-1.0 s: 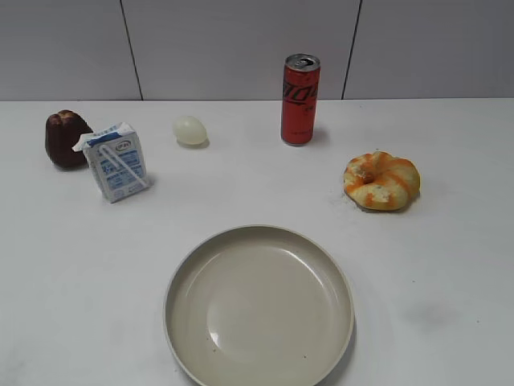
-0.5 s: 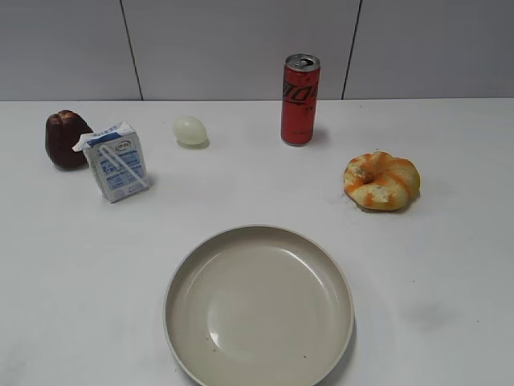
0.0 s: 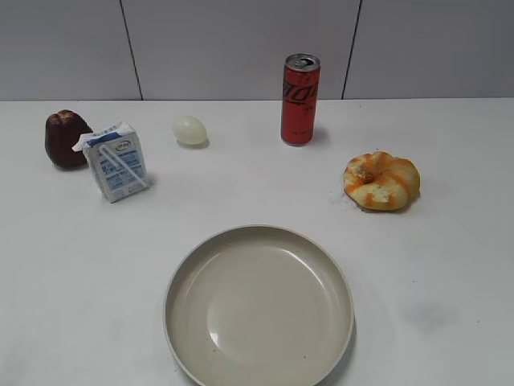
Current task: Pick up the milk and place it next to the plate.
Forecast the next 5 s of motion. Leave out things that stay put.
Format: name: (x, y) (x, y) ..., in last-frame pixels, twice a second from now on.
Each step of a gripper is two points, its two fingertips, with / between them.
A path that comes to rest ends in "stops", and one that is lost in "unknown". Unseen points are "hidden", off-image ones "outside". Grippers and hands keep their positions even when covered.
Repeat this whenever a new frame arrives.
blue and white milk carton: (115, 162) (115, 162) (115, 162) (115, 162) (115, 162) (112, 159) (126, 136) (194, 131) (247, 163) (248, 196) (251, 199)
robot's left gripper: outside outside outside (67, 108)/(88, 136) (105, 133)/(121, 159) (112, 151)/(124, 171) (107, 122)/(115, 136) (215, 122)/(219, 140) (248, 164)/(249, 183) (252, 191)/(251, 210) (248, 176)/(246, 214)

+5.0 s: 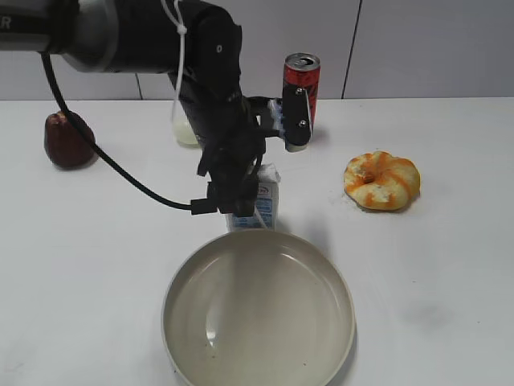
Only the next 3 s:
robot's left gripper: (250, 178)/(248, 216) (153, 100)/(172, 133) outside outside outside stops

